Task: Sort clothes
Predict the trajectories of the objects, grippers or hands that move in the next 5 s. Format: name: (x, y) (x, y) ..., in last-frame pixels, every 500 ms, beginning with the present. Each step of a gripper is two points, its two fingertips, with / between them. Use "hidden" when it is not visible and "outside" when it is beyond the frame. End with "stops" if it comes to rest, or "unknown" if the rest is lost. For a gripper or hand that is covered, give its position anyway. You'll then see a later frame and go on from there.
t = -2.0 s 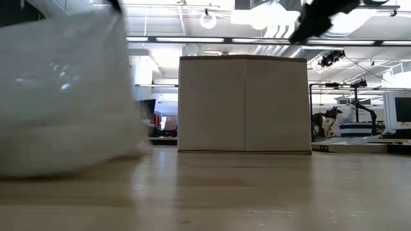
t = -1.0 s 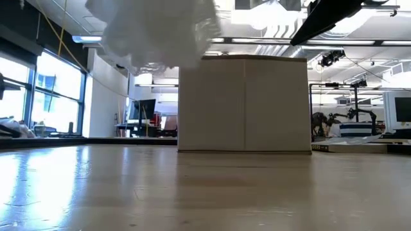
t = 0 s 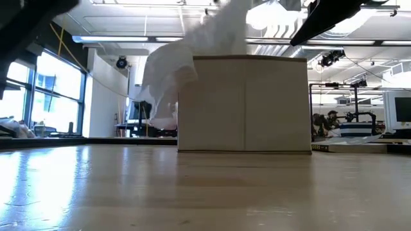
translucent white plastic wrap: (196, 59) (184, 78) (184, 78) (183, 76) (196, 66) (202, 65) (204, 51) (203, 64) (217, 78) (226, 80) (223, 78)
cardboard box: (244, 104) (244, 104) (244, 104) (244, 104) (244, 104) (244, 104) (244, 104) (245, 104) (251, 104) (263, 104) (262, 104)
robot's left gripper: outside (260, 45)/(263, 41) (167, 46)/(170, 47) (162, 86)/(162, 86) (221, 49)/(221, 49) (249, 76)/(249, 76) outside outside outside outside outside
robot's right gripper: (295, 42)/(291, 45) (298, 40)/(294, 43) (297, 39)/(293, 42) (297, 39)/(293, 42) (296, 38)/(293, 41) (290, 38)/(289, 40) outside/(249, 3) (197, 38)/(198, 49) (228, 109)/(234, 113) (235, 73)/(241, 77) (210, 63)/(214, 69)

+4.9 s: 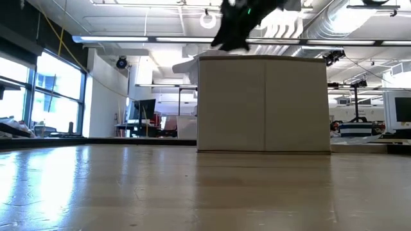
cardboard box: (263, 104) (257, 104) (251, 104) (234, 104) (219, 104) (219, 104) (219, 104) (219, 104) (220, 104) (215, 103) (213, 103)
robot's left gripper: outside outside outside outside outside outside outside (128, 9)/(128, 9) (139, 64)/(139, 64) (192, 74)/(192, 74) (198, 90)/(198, 90)
robot's right gripper: (212, 44)/(217, 51) (232, 124)/(240, 125) (200, 92)/(207, 97) (177, 101)/(184, 108) (179, 67)/(185, 72) (251, 52)/(256, 52) (298, 71)/(304, 70) (259, 63)/(264, 66) (247, 103)/(252, 104) (238, 103)/(243, 102) (202, 47)/(208, 51)

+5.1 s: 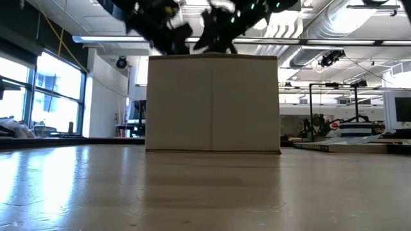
robot's left gripper: (198, 75)/(198, 75) (174, 28)/(174, 28) outside (111, 25)/(111, 25) (114, 42)/(114, 42) (107, 52)/(107, 52) (107, 56)/(106, 56) stops
robot's right gripper: (195, 48)/(201, 54) (199, 116)/(206, 118) (232, 21)/(235, 26) (305, 16)/(300, 29) (318, 51)/(309, 63) (318, 51)/(309, 62) (321, 71)/(312, 81) (323, 83)/(315, 92) (323, 83)/(315, 92) (323, 82)/(315, 92) (321, 62)/(312, 73)

